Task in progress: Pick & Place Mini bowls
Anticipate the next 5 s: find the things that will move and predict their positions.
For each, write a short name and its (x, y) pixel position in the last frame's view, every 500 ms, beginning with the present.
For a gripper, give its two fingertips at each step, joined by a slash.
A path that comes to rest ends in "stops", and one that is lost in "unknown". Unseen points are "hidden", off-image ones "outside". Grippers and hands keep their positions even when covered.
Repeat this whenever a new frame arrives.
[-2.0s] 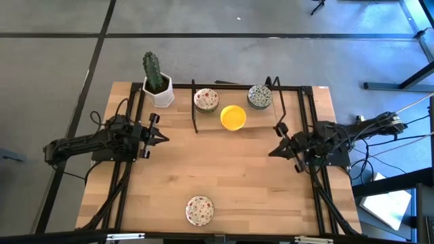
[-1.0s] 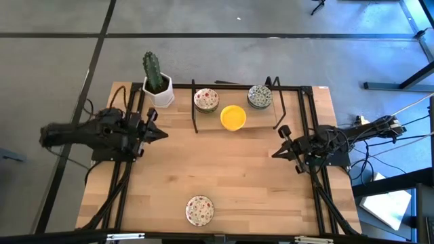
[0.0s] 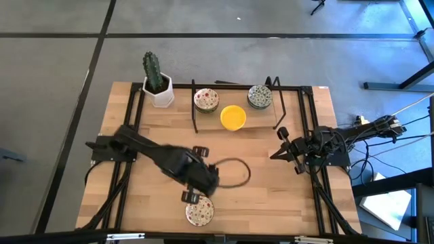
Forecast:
green mini bowl with floral interior: (199, 211) (199, 211) (199, 211) (199, 211) (199, 211) (199, 211) (195, 207) (196, 191) (188, 160) (184, 148) (179, 145)
robot's left gripper: (205, 175)/(205, 176) (212, 181)/(208, 189) (203, 187)/(197, 198) (206, 190)/(201, 201) (205, 194)/(200, 205) (205, 195)/(201, 203) (200, 201)/(200, 201) (205, 184)/(205, 185) (187, 145)/(187, 145) (179, 133)/(179, 133) (174, 129)/(175, 129)

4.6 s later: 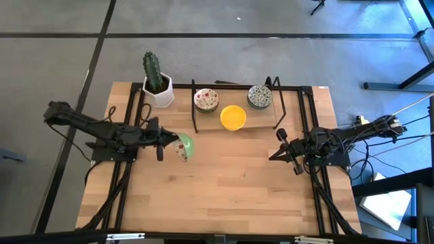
green mini bowl with floral interior: (184, 147) (178, 144) (173, 141) (170, 138) (165, 127) (193, 102) (215, 86) (214, 87) (209, 94) (207, 97) (206, 98)
robot's left gripper: (180, 135)/(180, 135) (171, 126)/(171, 126) (170, 132)/(170, 132) (170, 131)/(170, 131) (161, 115)/(161, 116) (187, 88)/(187, 88) (216, 68)/(217, 68) (210, 81)/(210, 81) (202, 87)/(202, 87) stops

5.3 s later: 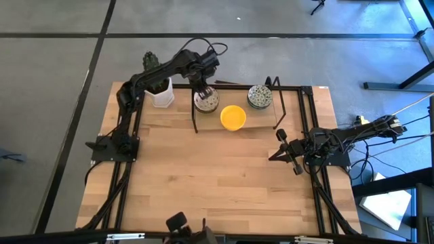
robot's left gripper: (199, 85)/(201, 88) (197, 82)/(198, 88) (162, 100)/(162, 101) (176, 126)/(176, 126) (164, 140)/(164, 140) (172, 145)/(172, 145) stops
robot's right gripper: (269, 160)/(269, 160) (270, 163)/(270, 163) (272, 161)/(272, 161) (275, 142)/(275, 142) (279, 143)/(279, 143) stops

